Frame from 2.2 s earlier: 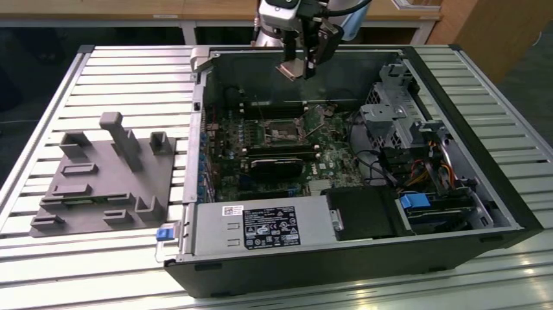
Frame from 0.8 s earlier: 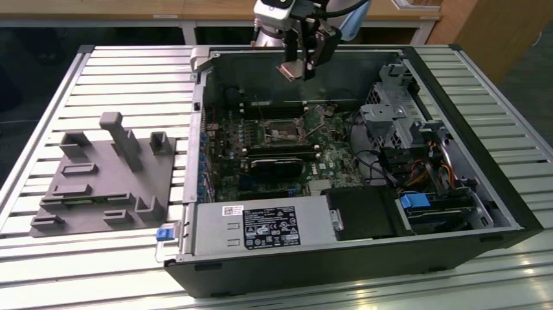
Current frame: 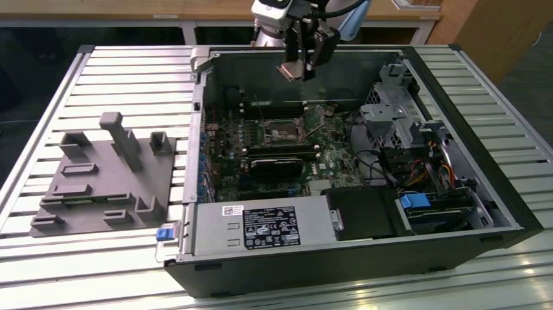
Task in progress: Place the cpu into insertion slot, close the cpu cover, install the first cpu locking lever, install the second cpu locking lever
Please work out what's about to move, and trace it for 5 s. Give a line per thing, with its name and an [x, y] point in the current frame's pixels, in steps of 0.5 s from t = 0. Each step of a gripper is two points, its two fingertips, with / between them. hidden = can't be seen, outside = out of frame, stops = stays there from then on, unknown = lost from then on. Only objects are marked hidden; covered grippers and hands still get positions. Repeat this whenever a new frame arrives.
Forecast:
square silver CPU: [294, 71] [294, 71] [294, 72] [294, 73] [294, 74] [294, 76] [294, 76] [294, 78] [293, 81] [293, 85] [293, 87]
gripper: [305, 91]/[292, 76] [305, 92]/[292, 76] [305, 93]/[292, 77] [305, 94]/[293, 79] [304, 96]/[293, 80] [304, 97]/[294, 81] [303, 98]/[294, 81] [303, 100]/[294, 83] [302, 103]/[294, 87] [302, 107]/[293, 90] [302, 108]/[293, 92]

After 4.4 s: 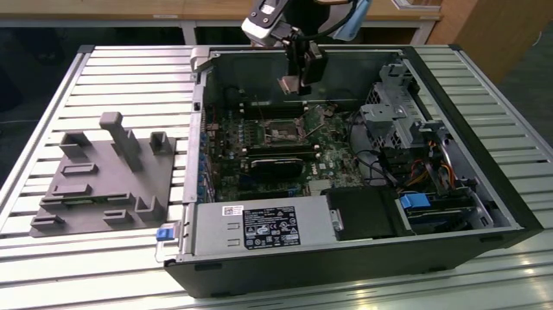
square silver CPU: [293, 84] [293, 86] [293, 88] [293, 90] [293, 92] [292, 92] [292, 93] stops
gripper: [302, 106]/[294, 89] [302, 108]/[293, 92] [301, 110]/[294, 93] [301, 111]/[295, 94] [300, 112]/[295, 95] [300, 113]/[294, 96] [300, 113]/[294, 97] stops

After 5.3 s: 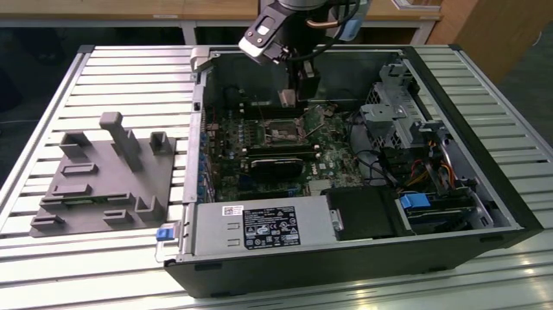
square silver CPU: [292, 97] [292, 99] [291, 101] [290, 102] [290, 104] [289, 106] [289, 109] [289, 111] stops
gripper: [299, 118]/[294, 101] [299, 119]/[294, 102] [299, 120]/[294, 104] [299, 122]/[293, 105] [298, 123]/[293, 107] [297, 125]/[292, 109] [296, 128]/[292, 111] [296, 130]/[292, 114] stops

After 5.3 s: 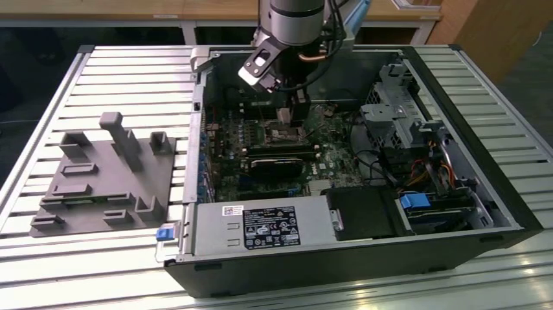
square silver CPU: [289, 115] [288, 117] [287, 120] [287, 122] [286, 123] [285, 125] [285, 126] stops
gripper: [295, 134]/[291, 117] [295, 135]/[291, 119] [294, 138]/[290, 121] [293, 140]/[289, 124] [292, 142]/[289, 126] stops

